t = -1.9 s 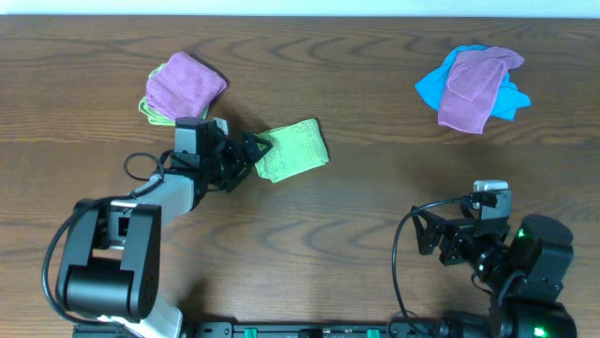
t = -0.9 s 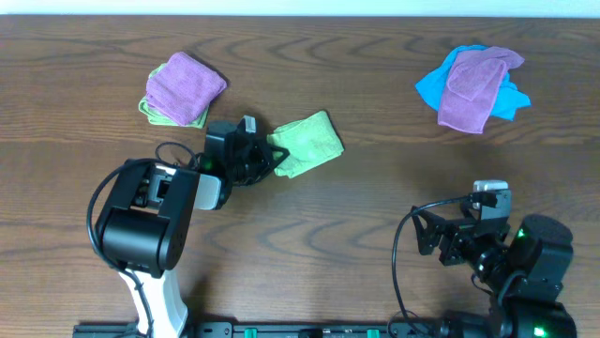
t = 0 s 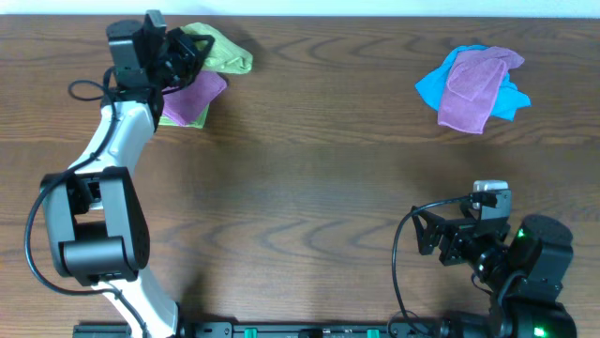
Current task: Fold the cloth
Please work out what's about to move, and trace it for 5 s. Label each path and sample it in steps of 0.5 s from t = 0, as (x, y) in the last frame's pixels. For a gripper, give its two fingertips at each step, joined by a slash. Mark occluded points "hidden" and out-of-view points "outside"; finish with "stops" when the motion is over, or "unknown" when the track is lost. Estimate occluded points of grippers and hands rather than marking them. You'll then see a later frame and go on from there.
folded green cloth: (215, 50) (187, 44) (180, 53) (186, 67) (184, 72) (182, 77) (181, 79) stops
robot's left gripper: (210, 41)/(211, 40) (180, 36)/(180, 35) (176, 46)/(176, 46) (180, 70)/(180, 69) (173, 82)/(180, 73) (150, 95)/(168, 72) (140, 99)/(161, 71) (123, 81)/(149, 60) (181, 61)/(181, 61) (184, 80)/(184, 80) (184, 79)/(184, 78)

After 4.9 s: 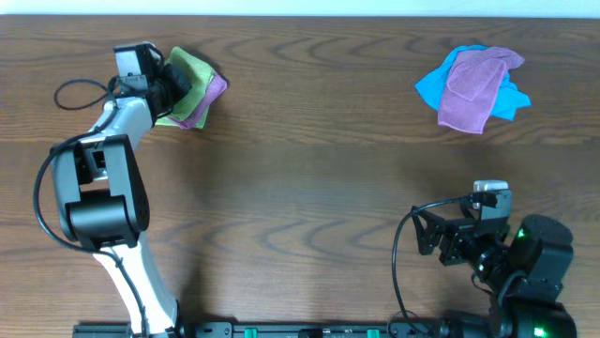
robot's left gripper: (185, 81)/(185, 80) (167, 59)/(178, 54) (151, 94)/(189, 78) (146, 144)/(189, 127) (136, 168)/(183, 156) (147, 198)/(193, 191) (150, 231)/(197, 227) (149, 243)/(196, 240) stops

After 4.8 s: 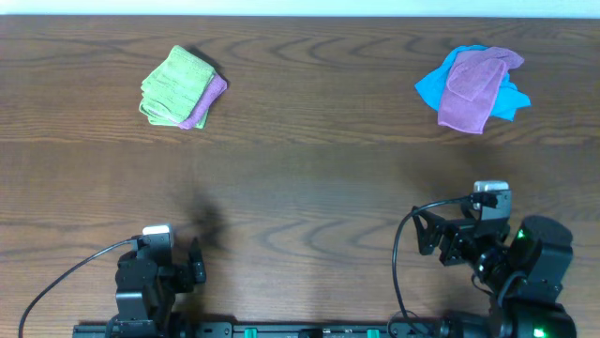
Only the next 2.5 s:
robot's right gripper: (414, 209)/(459, 204) (407, 231)/(454, 221) (401, 238)/(446, 227) stops

